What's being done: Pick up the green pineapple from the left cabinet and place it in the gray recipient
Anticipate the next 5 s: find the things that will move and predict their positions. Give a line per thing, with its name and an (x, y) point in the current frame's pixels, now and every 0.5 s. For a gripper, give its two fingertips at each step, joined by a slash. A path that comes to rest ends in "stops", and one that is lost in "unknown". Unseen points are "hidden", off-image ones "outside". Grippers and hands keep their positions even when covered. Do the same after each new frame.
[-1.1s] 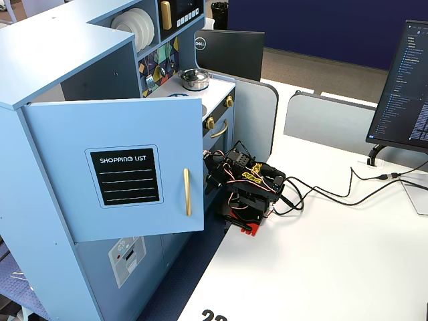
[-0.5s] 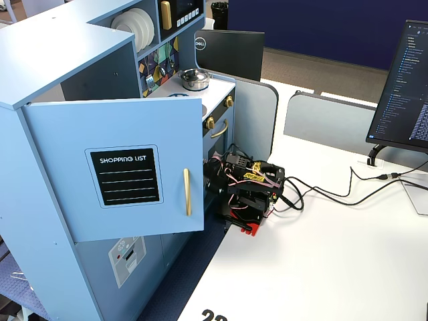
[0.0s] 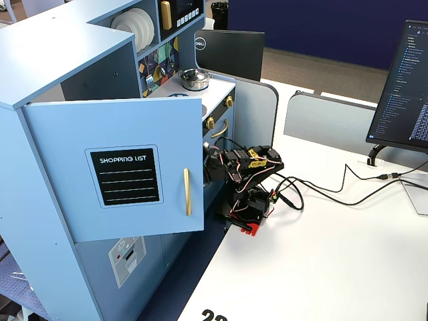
green toy pineapple: hidden hidden hidden hidden hidden (185, 93) (150, 94) hidden hidden hidden hidden
black robot gripper: (187, 192)/(181, 181) (165, 190)/(159, 174) (152, 187)/(146, 174) (153, 176)/(150, 168) (178, 162)/(177, 153) (179, 100)/(182, 93) (146, 101)/(150, 94) (143, 114)/(151, 101) (173, 122)/(179, 110) (200, 188)/(199, 185) (206, 192)/(204, 190)

